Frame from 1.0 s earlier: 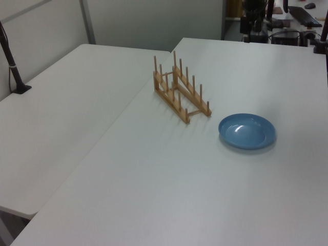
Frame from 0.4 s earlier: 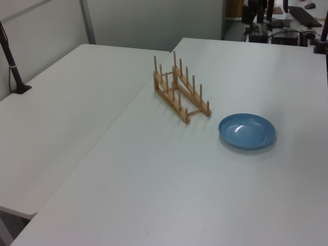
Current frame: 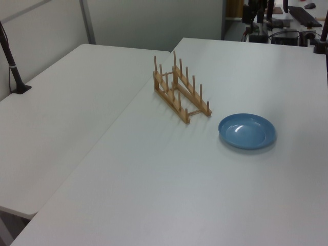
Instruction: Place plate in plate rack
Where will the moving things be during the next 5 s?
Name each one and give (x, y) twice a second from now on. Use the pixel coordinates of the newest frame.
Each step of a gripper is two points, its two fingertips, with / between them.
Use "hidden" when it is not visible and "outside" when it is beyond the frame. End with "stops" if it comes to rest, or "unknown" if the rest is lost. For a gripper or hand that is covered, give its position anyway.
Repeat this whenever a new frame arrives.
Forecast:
blue plate: (247, 131) (247, 131) (247, 131) (247, 131) (247, 131) (247, 131) (247, 131) (247, 131) (247, 132) (244, 133) (235, 115)
gripper: (260, 24)/(250, 33) (260, 24)/(249, 34) (259, 24)/(249, 34) (255, 30)/(245, 38) (246, 51)/(240, 59) (239, 82)/(239, 89) (238, 102)/(241, 109) (236, 114)/(239, 120) (238, 118)/(239, 120) (238, 118)/(238, 118) (231, 103)/(231, 103)

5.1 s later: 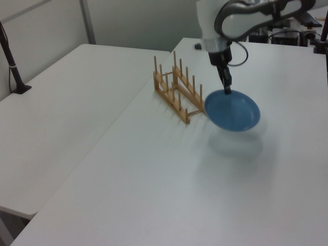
blue plate: (232, 110) (201, 87) (170, 65) (163, 43) (167, 33) (170, 45) (173, 54) (175, 61) (175, 64) stops
gripper: (228, 94)/(228, 94) (200, 70)/(200, 70) (184, 49)/(183, 50) (181, 32)/(181, 32) (184, 19)/(184, 20) (184, 29)/(184, 30) (187, 37)/(186, 38) (189, 43)/(188, 44) (192, 38)/(187, 49) (194, 32)/(183, 45) (211, 53)/(197, 64)

